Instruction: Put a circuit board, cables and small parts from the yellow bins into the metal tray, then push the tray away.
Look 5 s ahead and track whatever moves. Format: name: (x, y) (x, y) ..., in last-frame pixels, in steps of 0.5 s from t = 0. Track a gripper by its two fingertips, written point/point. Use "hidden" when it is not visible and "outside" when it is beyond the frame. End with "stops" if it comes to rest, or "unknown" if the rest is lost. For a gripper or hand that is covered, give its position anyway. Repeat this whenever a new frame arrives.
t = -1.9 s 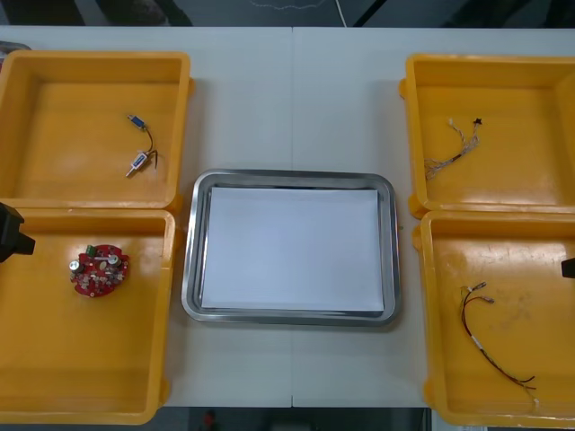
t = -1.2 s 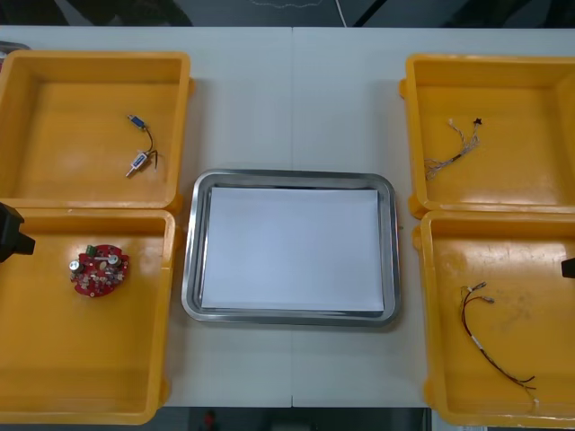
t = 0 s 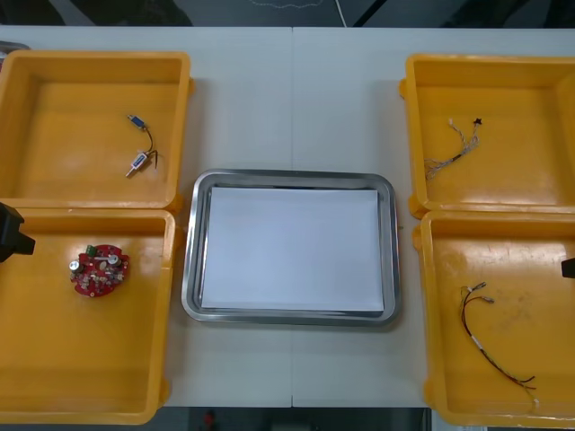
red circuit board: (100, 270) (100, 270) (100, 270) (100, 270) (100, 270) (100, 270) (100, 270) (100, 270) (101, 270) (102, 271) (81, 270)
robot's left gripper: (29, 249)/outside (29, 249)/outside (29, 249)/outside (29, 249)/outside (32, 256)/outside (58, 247)/(25, 249) (79, 247)/(49, 249) (89, 255)/(60, 256) (97, 264)/(70, 265) (86, 267)/(77, 267) (69, 263)/(59, 264)
robot's right gripper: (563, 270)/outside (563, 270)/outside (563, 270)/outside (563, 270)/outside (562, 275)/outside (540, 318)/outside (517, 335)/(548, 325) (478, 340)/(504, 326) (468, 352)/(493, 338) (465, 354)/(489, 340) (476, 347)/(477, 346)

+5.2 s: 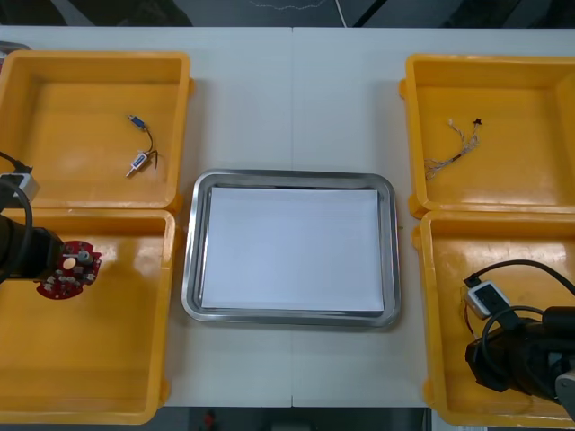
red circuit board: (68, 269) (99, 255) (144, 258) (192, 265) (241, 272) (250, 275) stops
red, black and yellow cable: (490, 344) (523, 333) (532, 310) (534, 283) (536, 257) (536, 251) (518, 251) (456, 249) (374, 246) hidden hidden
robot's left gripper: (51, 264)/(40, 264) (68, 243)/(57, 240) (171, 248)/(161, 245) (235, 257)/(226, 254) (238, 265)/(229, 262) (246, 266)/(220, 257) (235, 250)/(206, 243) (185, 196)/(153, 195) (140, 175)/(110, 173) (128, 127)/(97, 131) (140, 113)/(113, 124)
robot's right gripper: (477, 346)/(478, 346) (511, 333)/(511, 333) (560, 303)/(561, 303) (561, 263)/(562, 262) (532, 251)/(532, 251) (532, 251)/(532, 251) (523, 253)/(524, 252) (449, 244)/(449, 243) (367, 235)/(368, 234) (335, 257)/(335, 256) (331, 281)/(331, 280)

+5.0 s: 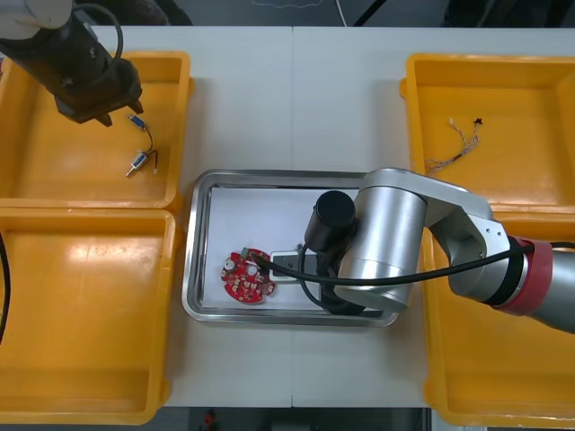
small blue solenoid with wire: (140, 128) (140, 128) (140, 128) (139, 128) (130, 124) (148, 127) (187, 174) (210, 204) (220, 214) stops
robot's left gripper: (140, 113)/(113, 124) (147, 110)/(124, 124) (153, 120)/(132, 134) (148, 124)/(141, 128) (140, 120)/(132, 123) (161, 124)/(151, 126) (203, 173)/(193, 173) (227, 202)/(217, 201) (240, 208)/(214, 205) (245, 206)/(216, 203) (222, 182)/(191, 179)
robot's right gripper: (331, 281)/(331, 280) (331, 289)/(332, 268) (334, 287)/(334, 257) (355, 260)/(358, 226) (384, 209)/(395, 174) (433, 169)/(460, 147) (462, 154)/(495, 151) (481, 147)/(514, 157) (495, 125)/(525, 140) (477, 111)/(499, 132) (464, 120)/(482, 141)

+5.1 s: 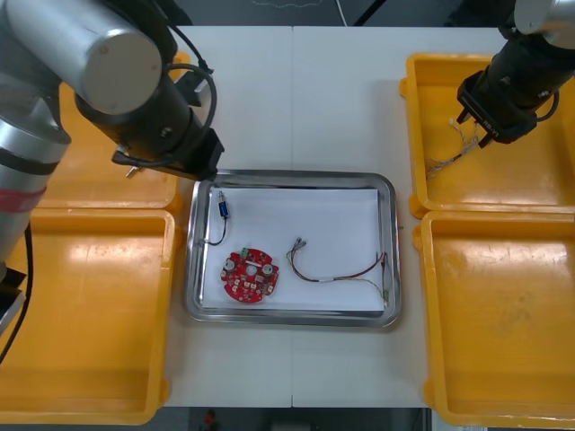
silver and blue solenoid with wire: (141, 162) (141, 162) (141, 162) (141, 162) (144, 162) (141, 160) (133, 156) (125, 139) (108, 140) (114, 139) (119, 138)
white twisted wire bundle: (456, 151) (456, 151) (456, 151) (456, 151) (456, 151) (465, 136) (482, 110) (456, 96) (397, 142) (364, 176) (332, 210)
robot's left gripper: (212, 177)/(183, 171) (173, 154)/(146, 149) (157, 156)/(136, 144) (145, 164)/(127, 151) (153, 161)/(135, 147) (151, 162)/(137, 152) (142, 156)/(137, 152) (132, 136)/(124, 135) (114, 136)/(104, 135) (126, 133)/(116, 132) (126, 133)/(117, 132)
robot's right gripper: (460, 126)/(479, 147) (442, 137)/(458, 157) (442, 153)/(458, 174) (439, 155)/(454, 175) (444, 165)/(445, 165) (459, 150)/(460, 151) (483, 119)/(484, 119) (461, 97)/(462, 97) (404, 144)/(404, 143) (369, 186)/(369, 185) (329, 205)/(329, 205)

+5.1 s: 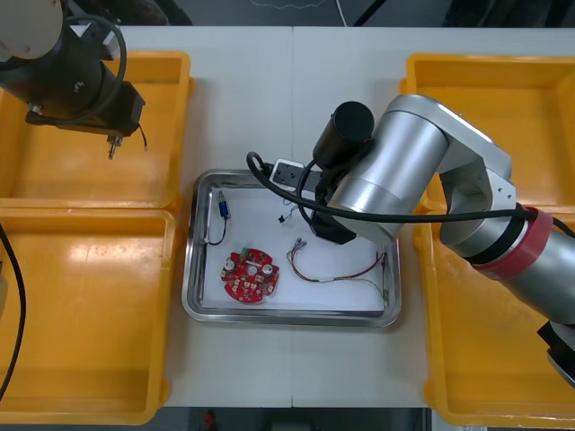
silver and blue solenoid with wire: (120, 137) (121, 136) (124, 137) (144, 139) (216, 178) (231, 196) (243, 211) stops
white twisted wire bundle: (325, 216) (318, 224) stops
robot's left gripper: (126, 133)/(117, 132) (128, 132)/(119, 131) (131, 132)/(121, 131) (149, 133)/(140, 132) (208, 172)/(199, 171) (247, 201)/(238, 198) (255, 210)/(247, 208) (262, 210)/(235, 204) (236, 186)/(205, 183) (158, 169)/(126, 173) (74, 207)/(39, 210)
robot's right gripper: (329, 209)/(329, 208) (329, 219)/(329, 218) (327, 231)/(334, 204) (348, 228)/(358, 200) (345, 176)/(365, 145) (427, 196)/(457, 175) (494, 216)/(529, 212) (557, 249)/outside (562, 256)/outside (551, 254)/outside (464, 233)/(496, 219)

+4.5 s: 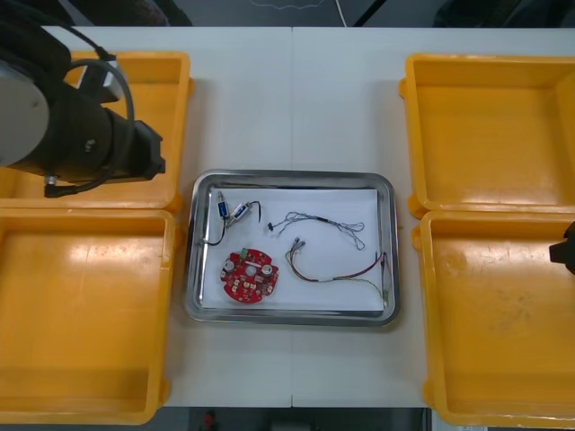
red circuit board: (250, 275) (250, 275) (250, 275) (250, 275) (250, 275) (250, 275) (250, 275) (249, 273) (249, 257) (251, 224) (254, 196)
red, black and yellow cable: (338, 271) (338, 271) (338, 271) (338, 271) hidden hidden (338, 271) (337, 270) (337, 253) (337, 219) (339, 191)
small blue solenoid with wire: (220, 216) (220, 216) (220, 216) (220, 216) (220, 216) (220, 216) (220, 216) (220, 215) (221, 201) (222, 172) (224, 145)
silver and blue solenoid with wire: (243, 211) (243, 211) (243, 211) (243, 211) (243, 211) (243, 211) (243, 211) (243, 209) (244, 195) (245, 167) (248, 143)
white twisted wire bundle: (318, 226) (318, 226) (318, 226) hidden (318, 226) (318, 226) (318, 226) (318, 225) (318, 210) (318, 180) (319, 155)
metal tray lined with white paper: (291, 248) (291, 248) (291, 248) (291, 248) (291, 248) (291, 248) (291, 248) (291, 246) (292, 230) (293, 196) (295, 168)
robot's left gripper: (158, 169)/(126, 173) (74, 207)/(39, 210) (44, 249)/(7, 252) (45, 254)/(9, 257) stops
robot's right gripper: (551, 254)/outside (464, 233)/(496, 219) (360, 261)/(383, 235) (319, 297)/(325, 263) (302, 325)/(304, 292) (295, 339)/(296, 307) (292, 341)/(294, 310) (289, 329)/(290, 318) (289, 303)/(289, 294) (293, 260)/(293, 253) (296, 227)/(296, 220)

